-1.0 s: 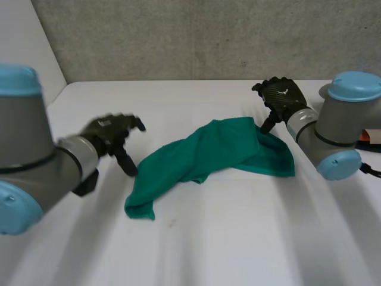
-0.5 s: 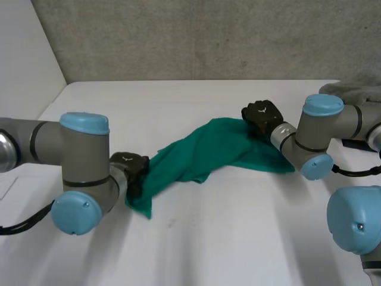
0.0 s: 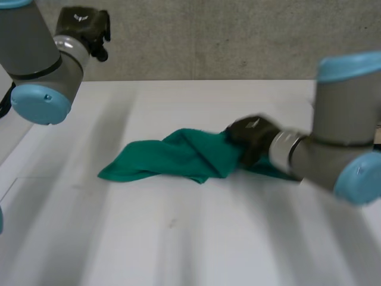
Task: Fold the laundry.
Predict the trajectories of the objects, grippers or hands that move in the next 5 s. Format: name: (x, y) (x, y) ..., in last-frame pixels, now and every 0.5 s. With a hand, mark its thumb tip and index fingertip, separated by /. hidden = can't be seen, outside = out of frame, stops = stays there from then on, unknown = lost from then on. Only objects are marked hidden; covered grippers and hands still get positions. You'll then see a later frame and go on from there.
green towel: (193, 157) (201, 154) (190, 150) (176, 164) (181, 155) (200, 125) (209, 131) (205, 144) (205, 144) (203, 145) (202, 146)
left robot hand: (103, 58)/(108, 40) (110, 138)/(119, 104) (117, 117)/(120, 98) (115, 81)/(120, 67) (113, 77)/(121, 63) (115, 101)/(124, 88) (126, 154)/(136, 136) (110, 171)/(122, 142) (106, 176)/(117, 146) (108, 176)/(119, 146) (110, 177)/(121, 146)
right robot hand: (244, 164)/(229, 140) (238, 132)/(224, 110) (245, 131)/(228, 108) (248, 144)/(231, 102) (256, 148)/(241, 104) (267, 140)/(257, 112) (279, 160)/(268, 136) (289, 161)/(270, 135) (287, 155)/(270, 139) (280, 150)/(266, 135) (273, 145)/(261, 131)

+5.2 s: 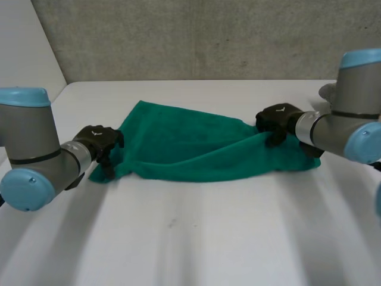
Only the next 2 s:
green towel: (201, 147) (197, 129) (193, 111) (192, 101) (192, 95)
left robot hand: (111, 177)/(122, 147) (90, 124)/(100, 101) (69, 71)/(78, 56) (69, 64)/(77, 52) (83, 88)/(89, 77)
right robot hand: (270, 144)/(260, 130) (293, 115)/(284, 98) (317, 86)/(308, 65) (319, 81)/(310, 62) (305, 91)/(299, 77)

